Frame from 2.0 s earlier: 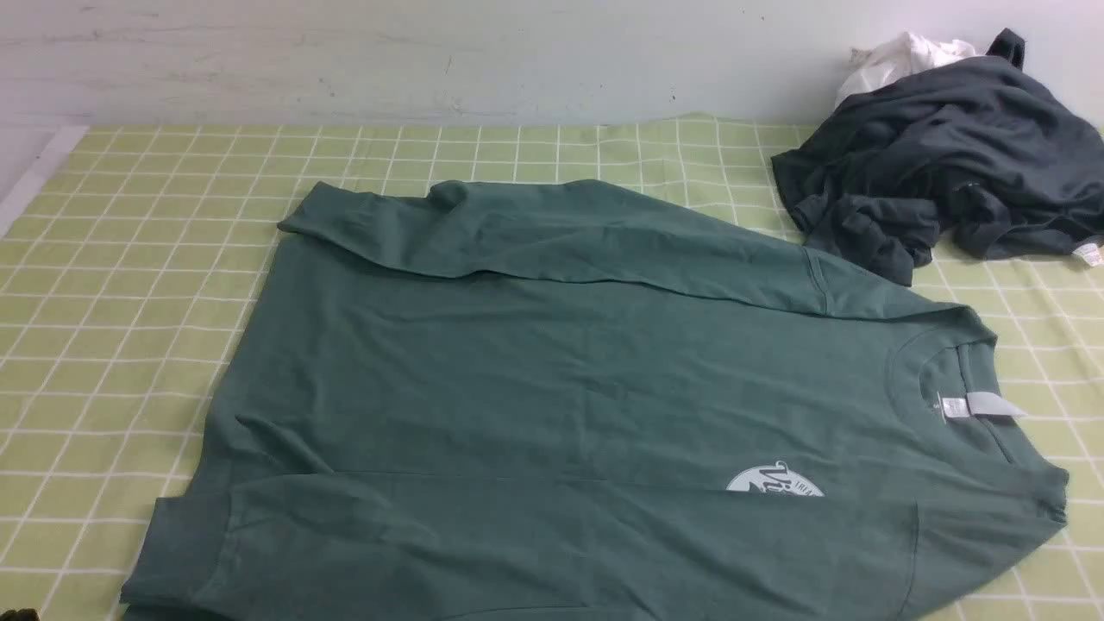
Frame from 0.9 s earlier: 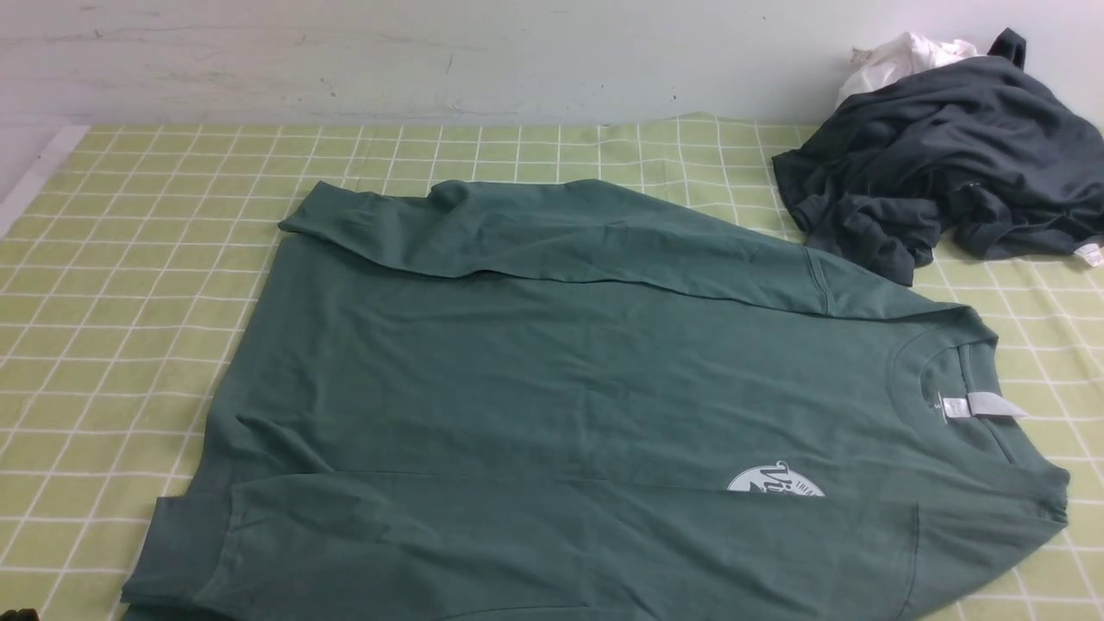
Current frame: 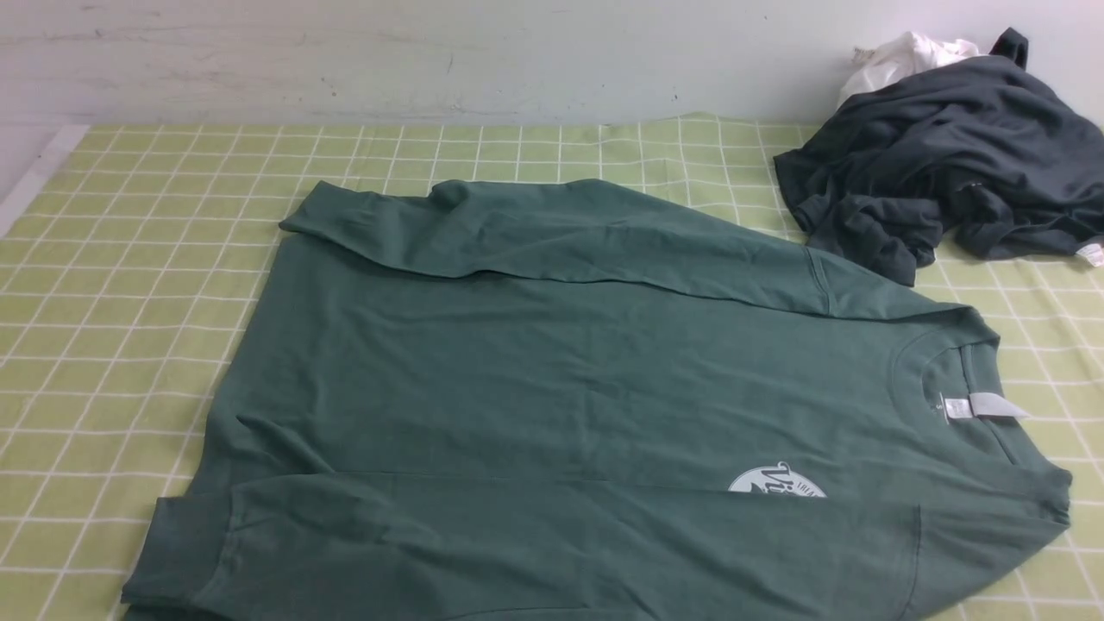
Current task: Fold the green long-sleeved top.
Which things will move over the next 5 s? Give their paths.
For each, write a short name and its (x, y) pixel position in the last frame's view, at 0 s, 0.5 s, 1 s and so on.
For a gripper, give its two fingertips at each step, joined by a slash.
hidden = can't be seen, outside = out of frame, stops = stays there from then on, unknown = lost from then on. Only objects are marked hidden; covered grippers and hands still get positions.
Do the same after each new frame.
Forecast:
robot's left gripper: outside outside (18, 185)/(18, 185) (211, 455)/(214, 455) (183, 507)/(204, 503) (148, 522)/(195, 516) (204, 419)/(204, 419) (251, 194)/(251, 194) (265, 199)/(301, 205) (281, 221)/(326, 215) (292, 156)/(293, 156)
robot's right gripper: outside outside outside (985, 498)/(985, 498) (800, 498)/(800, 498) (788, 494)/(788, 494) (786, 490)/(786, 490) (786, 489)/(786, 489) (786, 482)/(786, 482) (775, 511)/(775, 511) (766, 515)/(766, 515)

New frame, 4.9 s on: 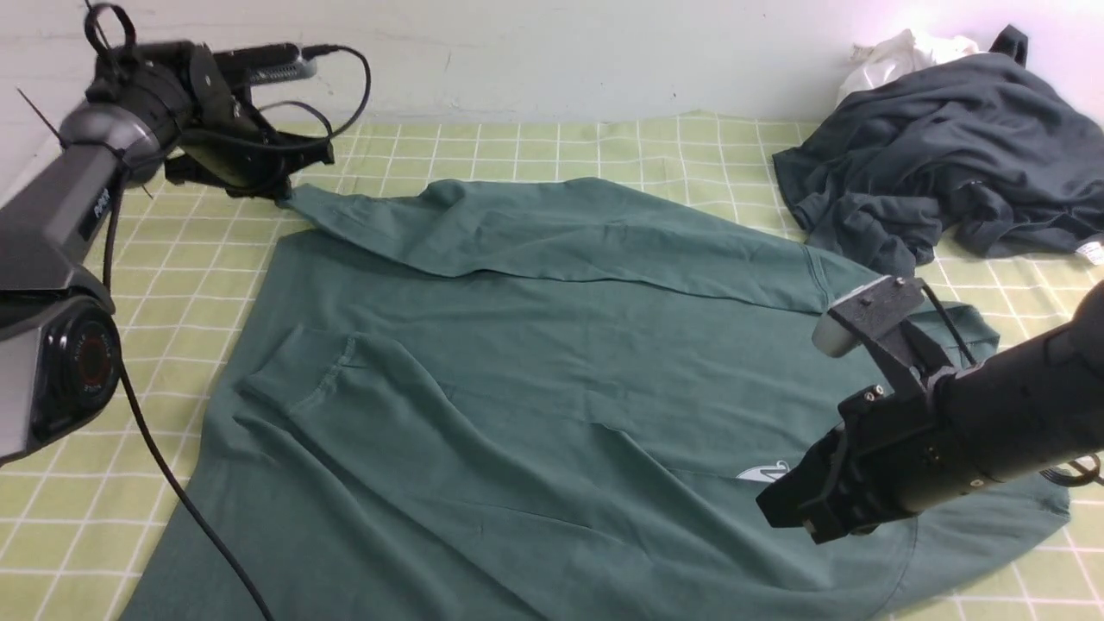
green long-sleeved top: (568, 423) (568, 433) (568, 437) (568, 438) (568, 438) (575, 432) (588, 419) (591, 409) (593, 399) (595, 367) (599, 321)
robot's left gripper: (297, 190)/(298, 190) (243, 229)/(244, 229) (213, 413)/(240, 421) (163, 559)/(183, 609) outside (159, 595)/(159, 595) (129, 578)/(129, 578) (155, 564)/(155, 564) (164, 561)/(164, 561) (220, 316)/(220, 316) (337, 176)/(337, 176)
robot's right gripper: (768, 511)/(768, 511) (768, 519)/(768, 519) (764, 500)/(764, 500) (758, 515)/(758, 515) (756, 513)/(756, 513) (757, 510)/(757, 509) (845, 509)/(846, 499) outside/(884, 575) (884, 612)/(883, 604) (896, 389)/(898, 387) (838, 252)/(841, 250)

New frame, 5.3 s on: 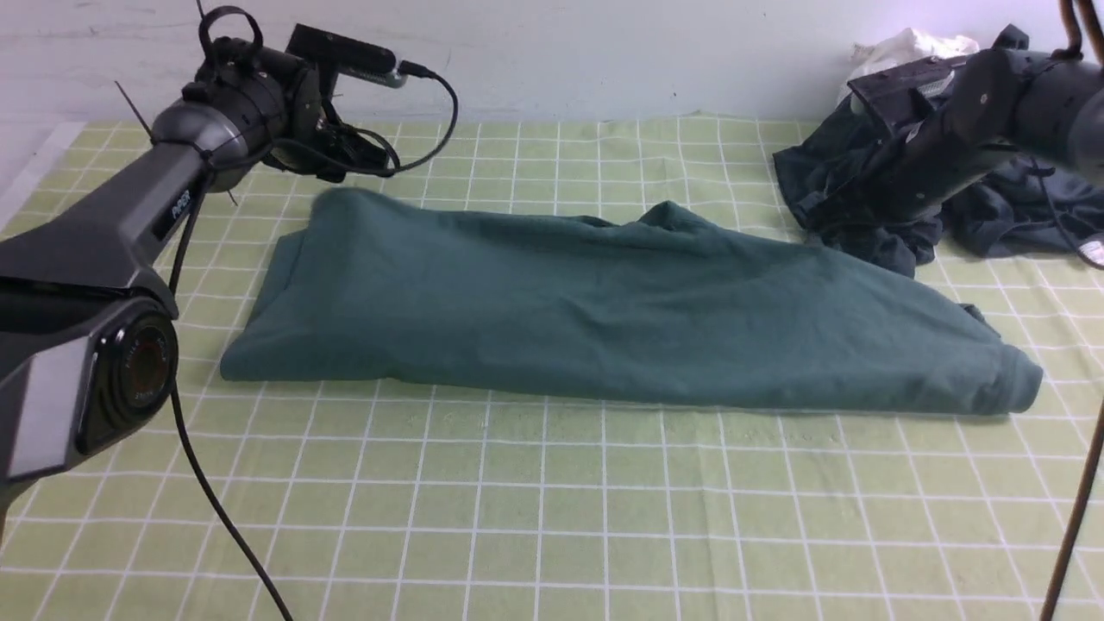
green long-sleeved top: (604, 310) (604, 311) (604, 312) (604, 312) (652, 307) (664, 290) (638, 298) (606, 313) (586, 323) stops
robot's left gripper: (326, 162)/(350, 168) (113, 50)/(122, 52) (83, 190)/(83, 190) (160, 338)/(160, 338) (188, 314)/(188, 314) (195, 311)/(195, 311) (200, 315)/(200, 315) (232, 296)/(232, 296) (138, 258)/(138, 258) (93, 350)/(93, 350) (98, 323)/(98, 323)
robot's right gripper: (820, 242)/(855, 228) (887, 213)/(892, 212) (1019, 341)/(1020, 341) (970, 388)/(1030, 395) (1056, 293)/(1062, 293) (906, 80)/(911, 80) (447, 228)/(459, 223) (425, 267)/(443, 261) (358, 199)/(359, 198) outside outside

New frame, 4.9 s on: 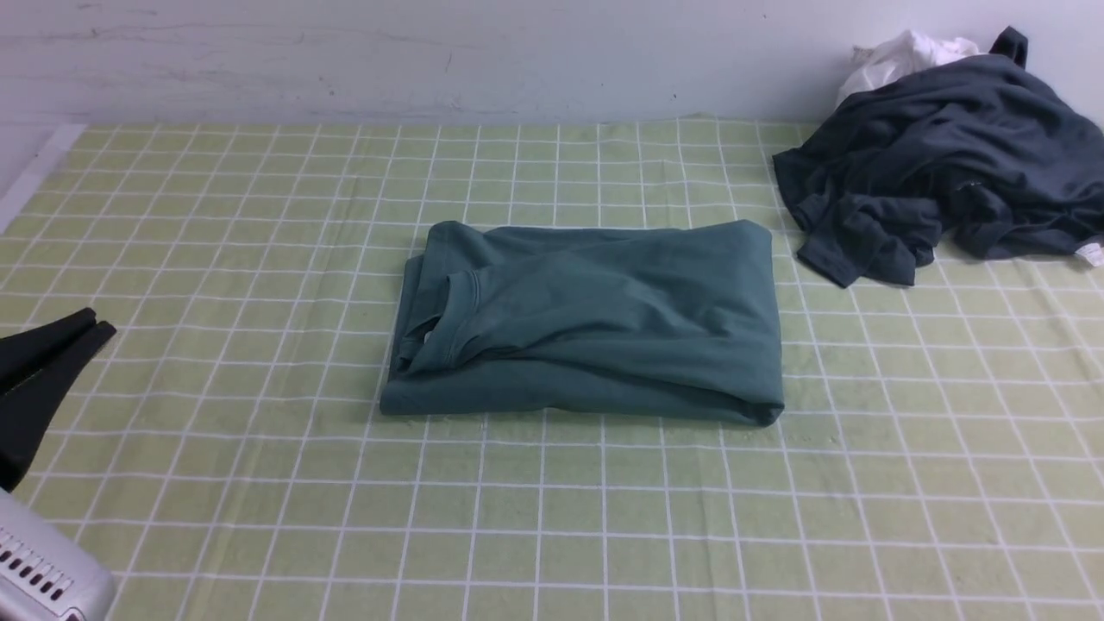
robot's left gripper: (98, 329)/(98, 329) (26, 262)/(26, 262) outside outside outside outside outside outside (33, 556)/(34, 557) outside outside
robot's right gripper: outside outside (1036, 374)/(1037, 373) outside outside outside stops

